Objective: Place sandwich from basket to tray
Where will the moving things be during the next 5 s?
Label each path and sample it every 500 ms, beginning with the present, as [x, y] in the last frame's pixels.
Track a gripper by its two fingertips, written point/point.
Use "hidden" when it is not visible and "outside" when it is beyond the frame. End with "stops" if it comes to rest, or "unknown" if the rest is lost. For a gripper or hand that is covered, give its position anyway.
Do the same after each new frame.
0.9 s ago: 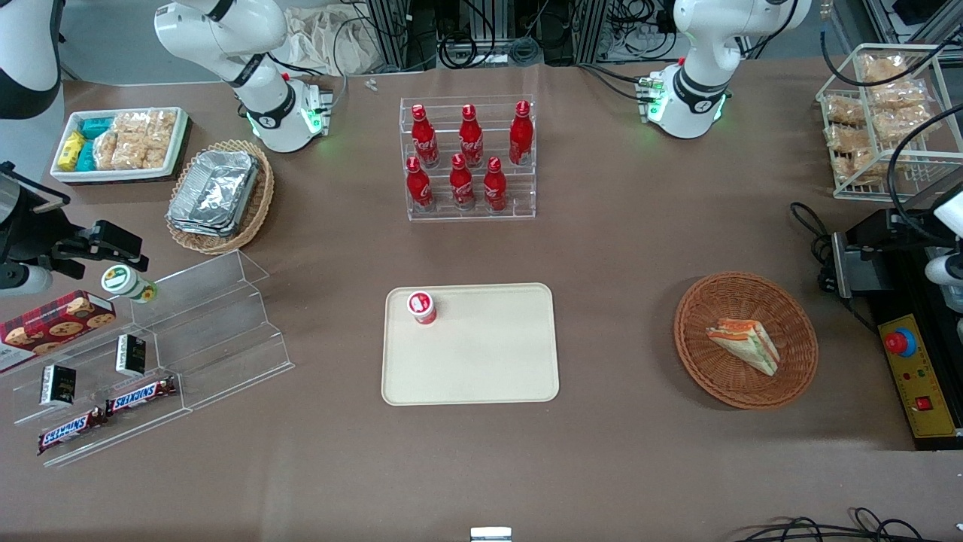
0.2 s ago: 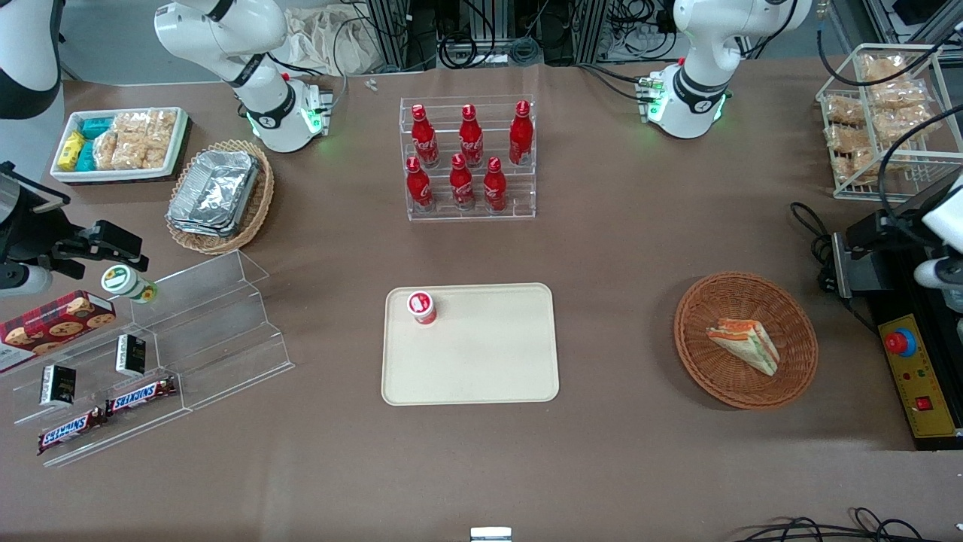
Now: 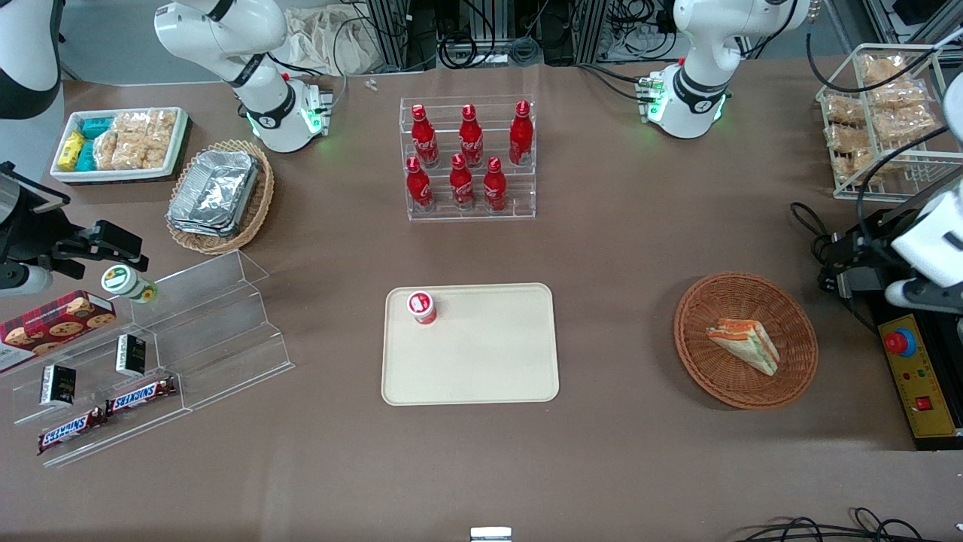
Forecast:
wrapped triangular sandwich: [746, 343] [746, 343] [746, 343] [746, 343] [746, 343] [747, 343] [755, 331] [778, 292] [764, 259] [681, 263] [606, 307]
gripper: [833, 270]/[899, 277] [777, 303]/[830, 305] [763, 331]/[806, 317] [752, 345]/[782, 318] [745, 354]/[770, 324] [743, 354]/[767, 325] [756, 346]/[763, 336] [795, 294]/[800, 287] [782, 258]/[790, 254] [681, 250]/[690, 250] [584, 291]/[592, 291]

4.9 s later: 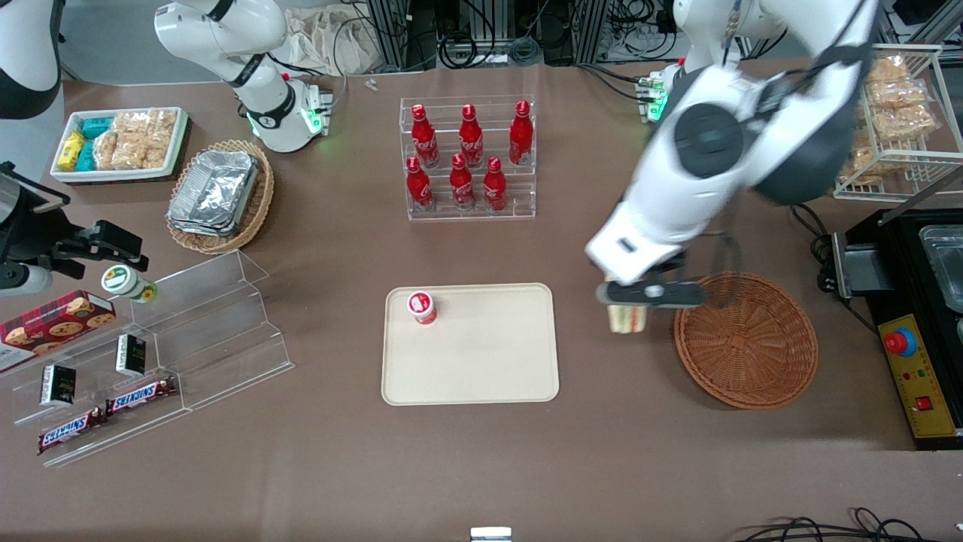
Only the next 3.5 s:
wrapped triangular sandwich: [627, 298] [554, 330] [525, 334] stops
gripper: [616, 279]/[624, 280] [546, 315]/[553, 315] [522, 323]/[529, 324] [520, 326]/[531, 327] [541, 326]/[586, 330] [638, 281]/[697, 288] [735, 257]/[801, 253] [789, 259]/[855, 249]

